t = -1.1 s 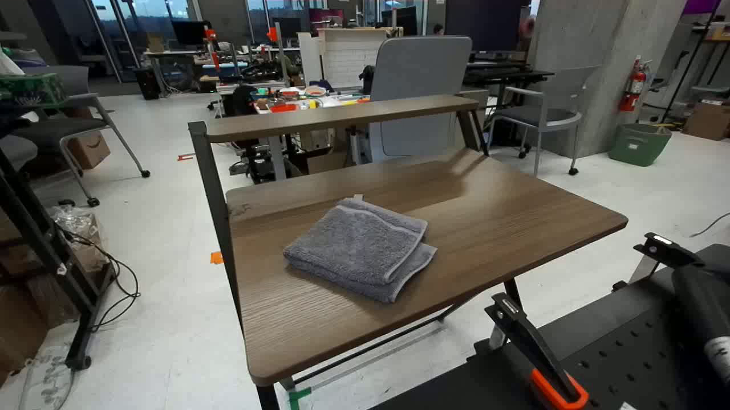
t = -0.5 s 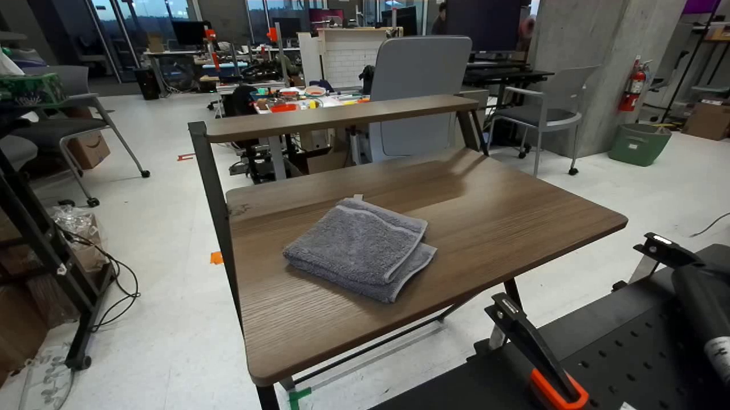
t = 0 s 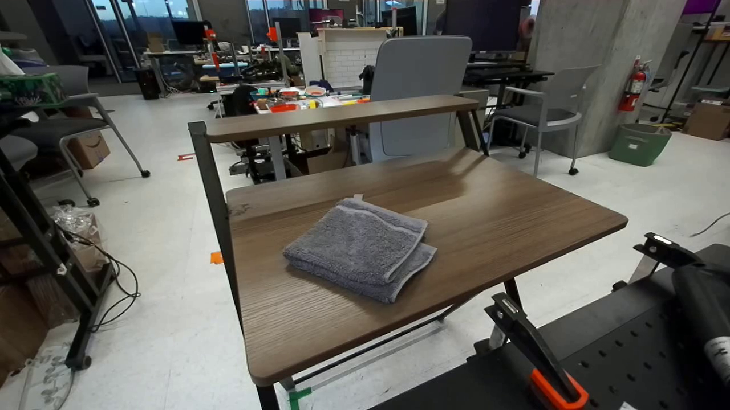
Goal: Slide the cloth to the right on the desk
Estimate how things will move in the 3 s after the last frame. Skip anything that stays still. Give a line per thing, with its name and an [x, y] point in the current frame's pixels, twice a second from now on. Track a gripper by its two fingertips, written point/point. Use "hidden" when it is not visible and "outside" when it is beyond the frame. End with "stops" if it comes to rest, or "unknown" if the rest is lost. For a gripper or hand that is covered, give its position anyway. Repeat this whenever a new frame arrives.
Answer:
folded gray cloth: [359, 248] [359, 248] [359, 248] [360, 248] [364, 245] [369, 243] [414, 223]
gripper: outside [494, 121]/[395, 129] [444, 211]/[365, 217] [402, 225]/[337, 229] [388, 231]/[331, 233] [400, 230]/[348, 231] [436, 218]/[389, 216]

